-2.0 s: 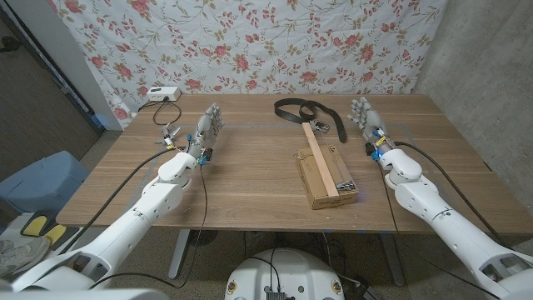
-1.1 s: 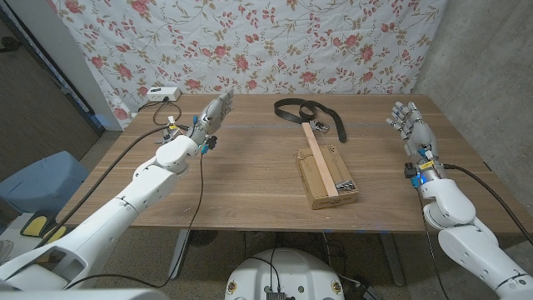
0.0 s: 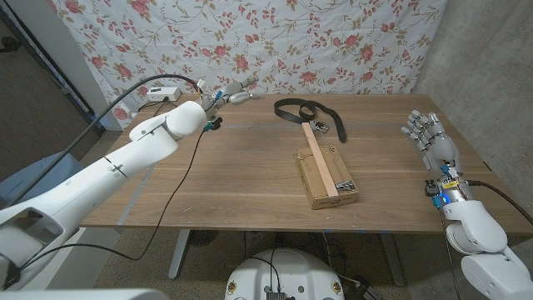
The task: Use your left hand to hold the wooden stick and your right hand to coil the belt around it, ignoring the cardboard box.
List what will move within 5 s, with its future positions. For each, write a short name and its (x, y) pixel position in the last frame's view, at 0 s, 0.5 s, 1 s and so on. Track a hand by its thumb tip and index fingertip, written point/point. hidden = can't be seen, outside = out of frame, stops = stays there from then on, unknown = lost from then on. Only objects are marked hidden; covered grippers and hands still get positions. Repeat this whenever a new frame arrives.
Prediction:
left robot hand: (261, 97)/(257, 79) (266, 103)/(270, 81) (270, 107)/(281, 83) (271, 112)/(290, 84) (274, 117)/(300, 88) (278, 123)/(308, 99) (283, 129)/(314, 112) (286, 134)/(316, 122) (289, 140)/(318, 129) (291, 143)/(319, 132) (297, 144)/(321, 135)
right robot hand: (402, 129)/(411, 113) (395, 126)/(402, 110) (391, 122)/(398, 107) (394, 124)/(402, 108) (396, 124)/(403, 108) (397, 124)/(404, 108) (398, 125)/(405, 109) (399, 127)/(407, 111) (398, 127)/(407, 112) stops

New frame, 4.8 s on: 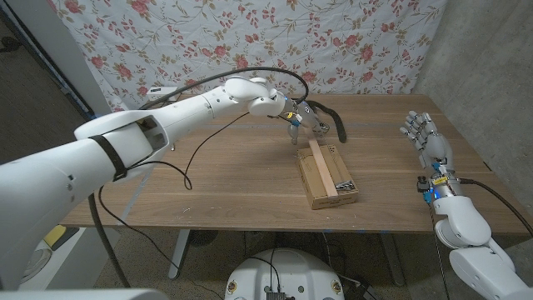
wooden stick hanger: (321, 159) (321, 160) (324, 161) (335, 158) (338, 150) (334, 133) (326, 116) (312, 106) (298, 101) (289, 100) (283, 100)
left robot hand: (295, 144)/(321, 134) (300, 145)/(321, 137) (303, 144)/(321, 139) (304, 141)/(321, 137) (306, 137)/(321, 134) (309, 129)/(314, 129) (303, 122)/(301, 123) (290, 116)/(285, 119) (278, 113)/(273, 120) (271, 113)/(266, 123) (264, 114)/(260, 125)
right robot hand: (401, 129)/(409, 114) (402, 130)/(411, 115) (403, 130)/(411, 115) (403, 130)/(411, 115) (403, 130)/(411, 114) (404, 128)/(412, 112) (403, 126)/(411, 110) (401, 128)/(406, 112) (391, 134)/(390, 118) (373, 134)/(369, 124) (354, 133)/(350, 127)

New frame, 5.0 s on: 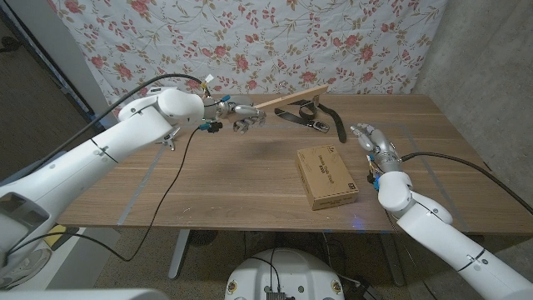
wooden stick hanger: (284, 100) (276, 102) (269, 103) (265, 103) (262, 103) (262, 103) (261, 103) (261, 104) (265, 105) (269, 104) (274, 103)
left robot hand: (265, 113)/(261, 125) (257, 117)/(254, 128) (251, 119)/(248, 131) (248, 121)/(246, 131) (246, 122)/(244, 132) (245, 122)/(244, 133) (245, 123)/(243, 134) (244, 124)/(243, 135) (247, 124)/(246, 135) (251, 121)/(249, 132) (256, 119)/(253, 131)
right robot hand: (355, 133)/(351, 127) (342, 130)/(349, 125) (335, 128)/(349, 123) (333, 130)/(348, 123) (333, 132)/(349, 124) (336, 136)/(351, 127) (339, 137)/(349, 130) (339, 136)/(346, 130) (336, 131)/(342, 127) (330, 123)/(337, 121) (327, 113)/(334, 110)

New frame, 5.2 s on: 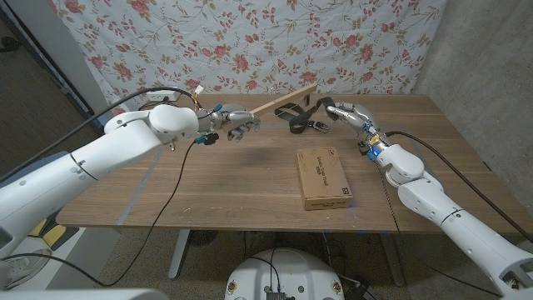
wooden stick hanger: (277, 103) (281, 106) (283, 111) (282, 111) (282, 104) (281, 95) (286, 87) (296, 85) (303, 88) (308, 94) (311, 101)
black belt: (304, 115) (306, 112) (304, 108) (302, 101) (302, 97) (304, 97) (308, 101) (311, 105) (312, 108) stops
left robot hand: (259, 119)/(256, 131) (262, 122)/(260, 133) (263, 125)/(260, 137) (263, 125)/(261, 137) (266, 117)/(265, 128) (269, 107)/(269, 117) (272, 100)/(274, 112) (278, 99)/(280, 111) (283, 100)/(285, 113) (286, 103)/(288, 118) (286, 106)/(290, 124)
right robot hand: (327, 108)/(334, 105) (328, 93)/(335, 92) (323, 83)/(330, 82) (317, 73)/(324, 71) (317, 74)/(324, 73) (327, 85)/(334, 87) (336, 115)/(341, 115) (336, 133)/(342, 133) (335, 135)/(341, 134) (333, 128)/(340, 127) (331, 116)/(336, 114)

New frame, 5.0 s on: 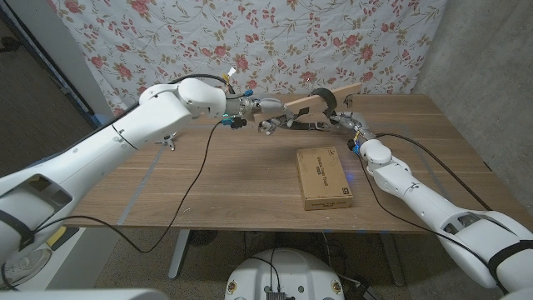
wooden stick hanger: (311, 101) (309, 109) (302, 112) (298, 114) (296, 106) (299, 96) (301, 95) (304, 94) (308, 89) (309, 79) (308, 69)
black belt: (314, 111) (316, 112) (315, 107) (315, 100) (316, 87) (323, 77) (339, 68) (350, 65) (360, 57) (379, 54) (390, 59)
left robot hand: (286, 106)/(290, 123) (284, 112)/(288, 130) (282, 117)/(284, 135) (281, 119)/(281, 137) (278, 112)/(279, 130) (280, 105)/(282, 122) (282, 104)/(285, 121) (284, 103)/(287, 119) (287, 100)/(291, 116) (290, 92)/(293, 107) (292, 85)/(295, 97)
right robot hand: (331, 118)/(336, 115) (330, 96)/(336, 93) (330, 75)/(334, 71) (331, 57)/(336, 52) (338, 36)/(342, 30) (366, 4)/(370, 2) (408, 0)/(413, 0) (448, 0)/(453, 0) (483, 0)/(488, 0) (501, 26)/(508, 22) (494, 66)/(503, 60)

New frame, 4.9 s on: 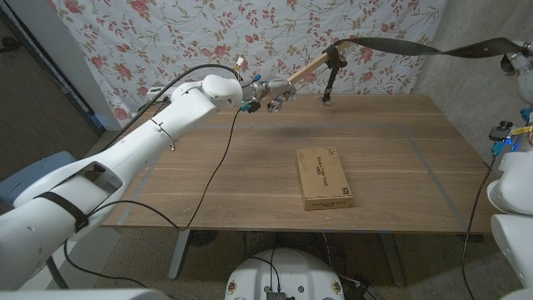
wooden stick hanger: (307, 69) (309, 67) (316, 63) (328, 62) (338, 66) (338, 76) (334, 85) (328, 88) (321, 93) (316, 109) (313, 115)
black belt: (395, 55) (373, 73) (364, 87) (361, 81) (361, 82) (361, 88) (358, 90) (354, 88) (353, 86) (351, 89) (349, 93)
left robot hand: (291, 86)/(294, 98) (297, 81)/(298, 92) (303, 78)/(305, 89) (311, 77)/(315, 90) (316, 80)/(322, 94) (314, 84)/(319, 101) (309, 90)/(314, 109) (304, 95)/(310, 114) (298, 101)/(304, 123) (294, 112)/(297, 134) (291, 116)/(293, 137)
right robot hand: (507, 53)/(516, 47) (442, 118)/(451, 115) (400, 142)/(409, 138) (373, 139)/(381, 136) (357, 129)/(365, 126) (350, 119)/(357, 116) (345, 109)/(352, 104) (342, 98)/(348, 93) (340, 90)/(345, 85) (335, 86)/(342, 80) (337, 78)/(345, 73)

